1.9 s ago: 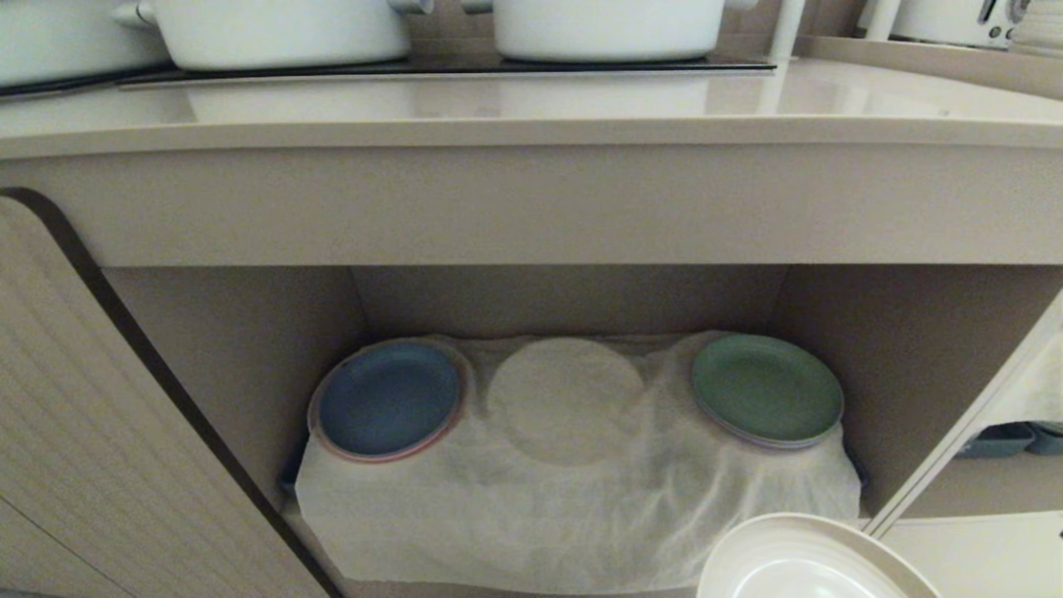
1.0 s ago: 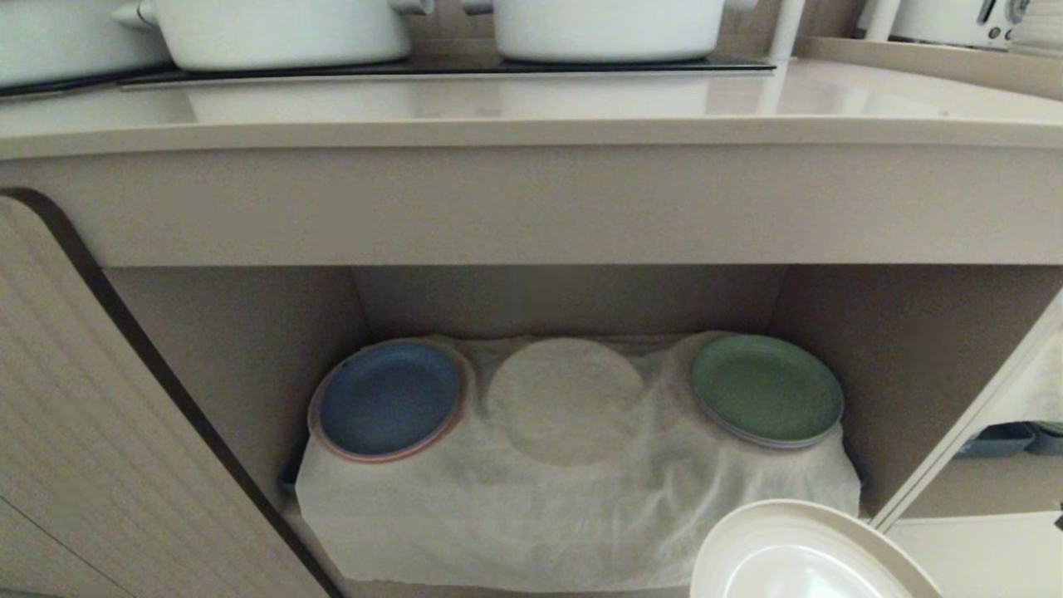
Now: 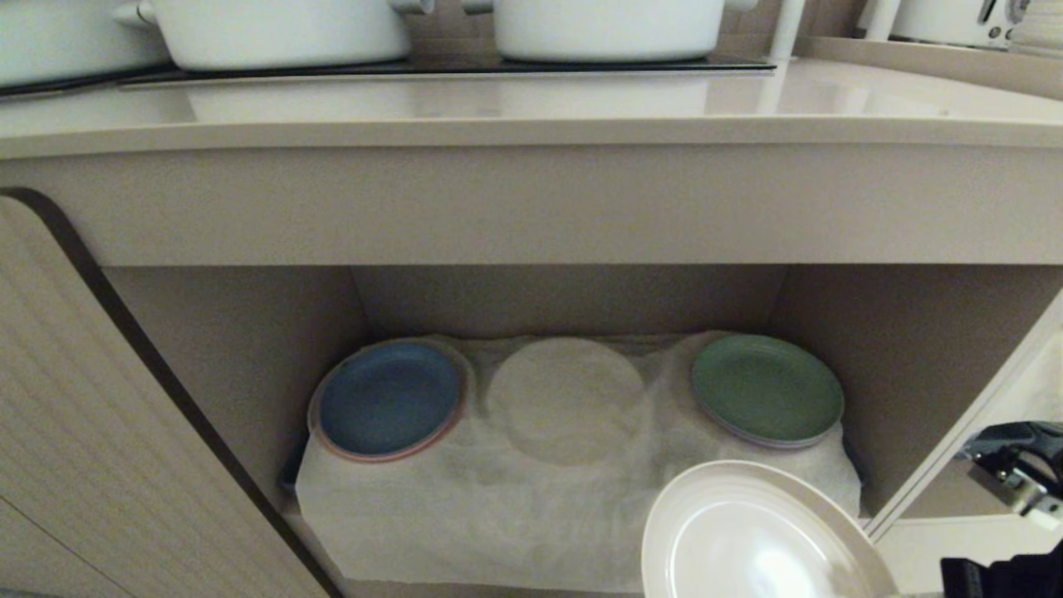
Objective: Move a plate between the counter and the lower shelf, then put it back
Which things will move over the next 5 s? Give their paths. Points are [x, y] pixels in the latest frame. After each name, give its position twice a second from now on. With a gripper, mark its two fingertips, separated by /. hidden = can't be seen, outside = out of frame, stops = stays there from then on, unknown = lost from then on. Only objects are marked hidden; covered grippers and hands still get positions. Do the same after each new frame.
cream plate: [771, 565] [720, 529] [670, 493] [621, 459] [595, 448] [585, 429] [577, 411] [579, 407] [577, 404] stops
robot's right gripper: outside [814, 558]/[819, 560] [751, 507]/[756, 509] [702, 466]/[706, 468] [672, 456]/[676, 458] [656, 438]/[660, 440] [643, 425]/[646, 427] [644, 425]/[648, 427] [635, 415]/[638, 417] stops

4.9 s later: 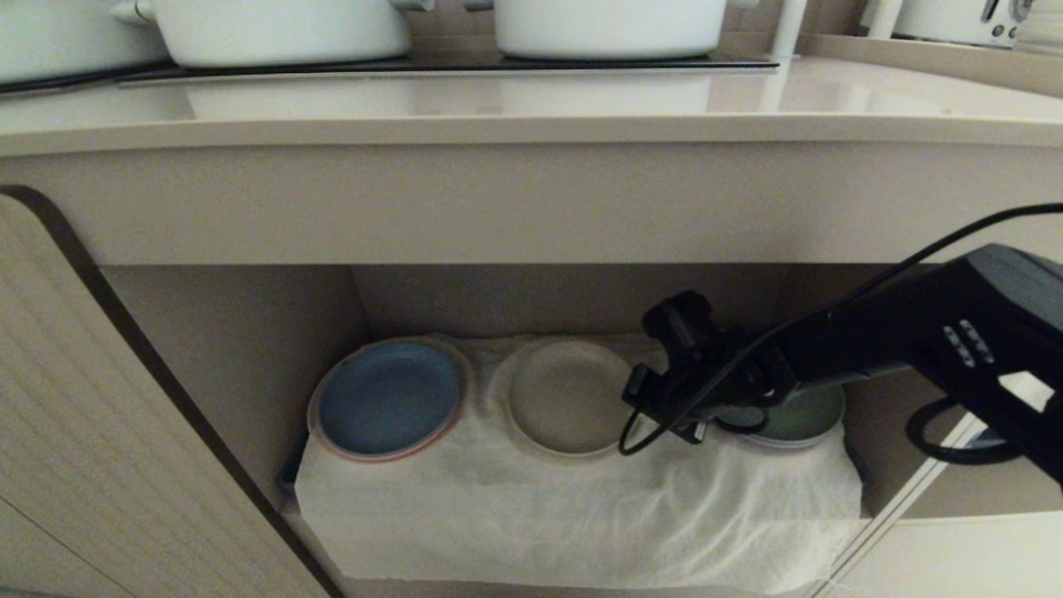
robot's right gripper: [634, 416]/[638, 418] [635, 418]/[638, 420] [621, 410]/[654, 430] [614, 404]/[664, 434] [621, 417]/[681, 448] [626, 419]/[692, 453] [635, 434]/[704, 470] [654, 459]/[729, 494] [700, 500]/[738, 517] [749, 541]/[753, 543] [782, 570]/[786, 571]

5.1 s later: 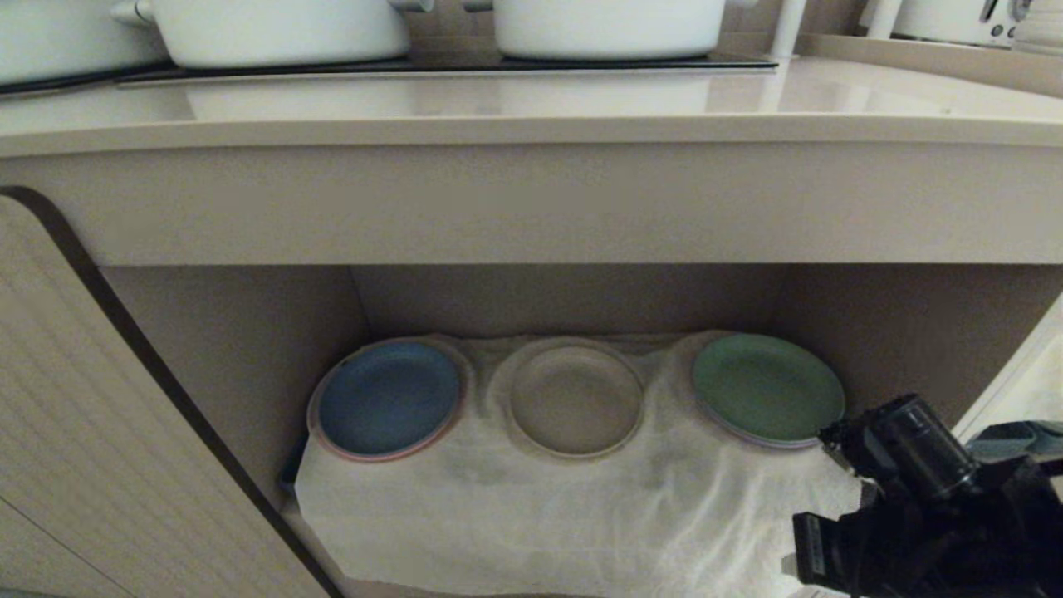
robot's right gripper: [789, 572]/[792, 573] [833, 553]/[836, 553] [891, 562]/[894, 561] [983, 591]/[987, 590] outside outside outside outside outside outside outside

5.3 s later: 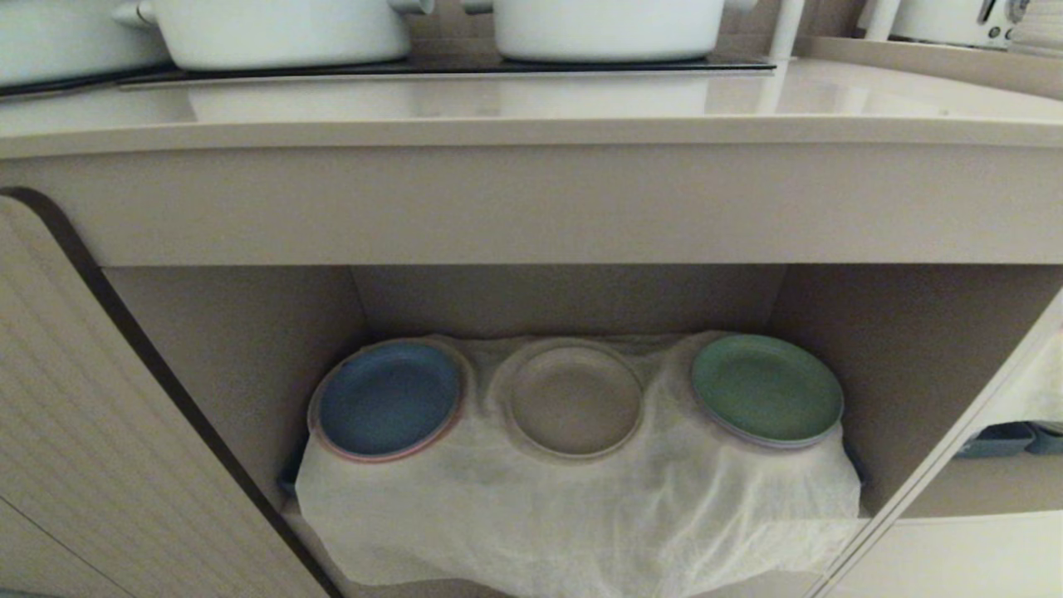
robot's right gripper: outside outside outside [760, 553]/[760, 549] [665, 463]/[667, 462] [646, 453]/[648, 453] [635, 446]/[637, 446] [622, 431]/[625, 432] [617, 426]/[620, 426] [619, 411]/[621, 411] [619, 413]/[622, 413]

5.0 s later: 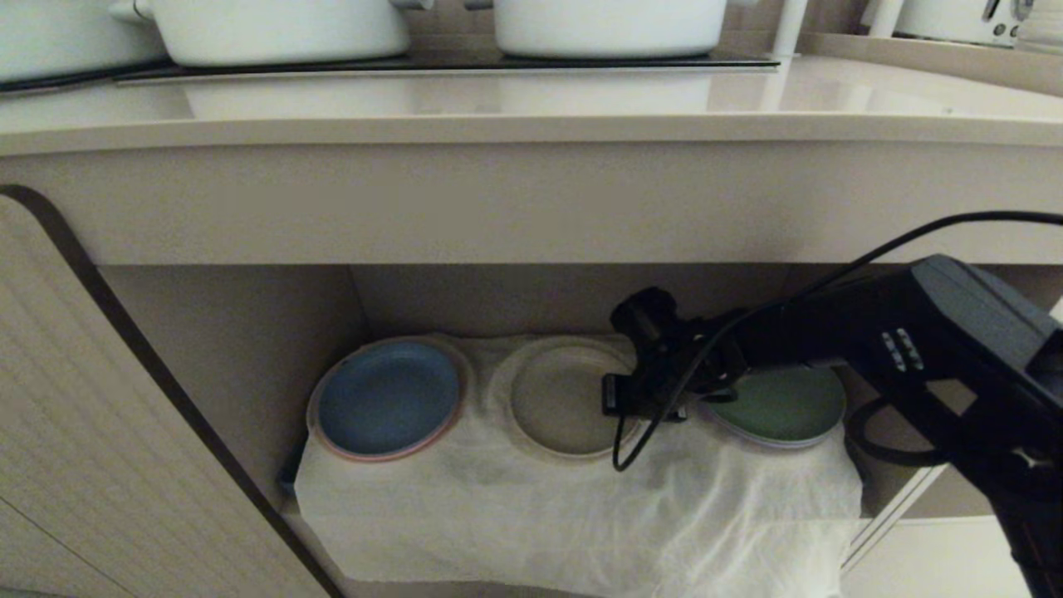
cream plate: [575, 399] [580, 398] [585, 400] [588, 404] [590, 405] [591, 405] [595, 402] [601, 396] [600, 396] [599, 404] [599, 408]
robot's right gripper: [619, 413]/[622, 413] [610, 410]/[632, 413] [598, 406]/[646, 413] [589, 396]/[646, 406] [586, 393]/[648, 404] [584, 388]/[649, 399] [592, 398]/[659, 408] [597, 406]/[664, 413] [596, 407]/[663, 414] [597, 402]/[665, 409] [599, 412]/[670, 417]

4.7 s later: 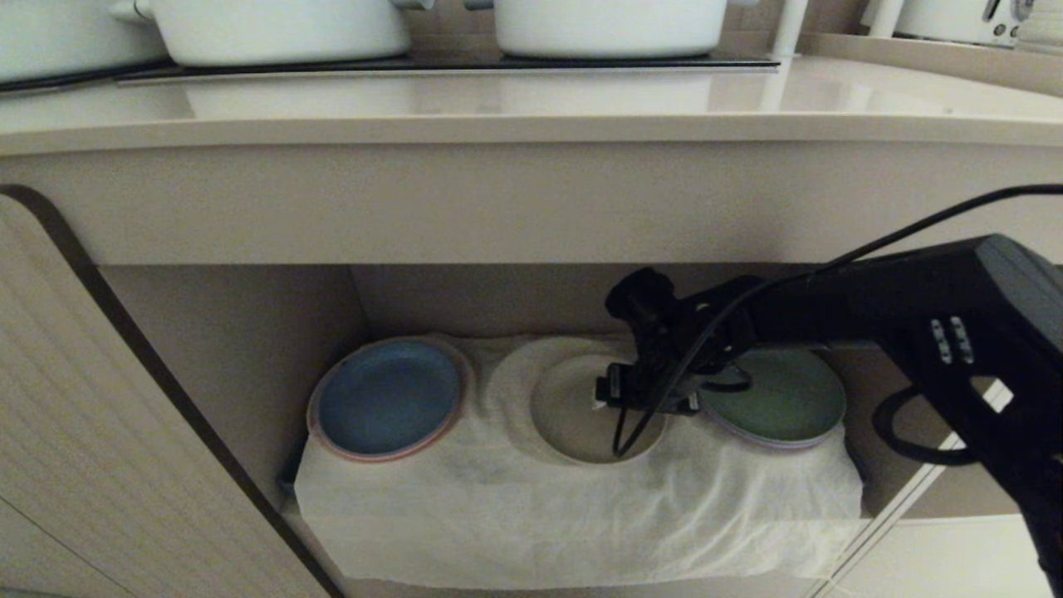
robot's right gripper: [597, 406]/[666, 412] [602, 415]/[673, 420] [605, 416]/[676, 419] [605, 422]/[676, 425] [605, 425]/[676, 430] [609, 418]/[680, 425] [612, 415]/[682, 425] [629, 419]/[666, 425] [645, 422]/[648, 422] [649, 425]/[651, 425] [664, 437]/[667, 438]

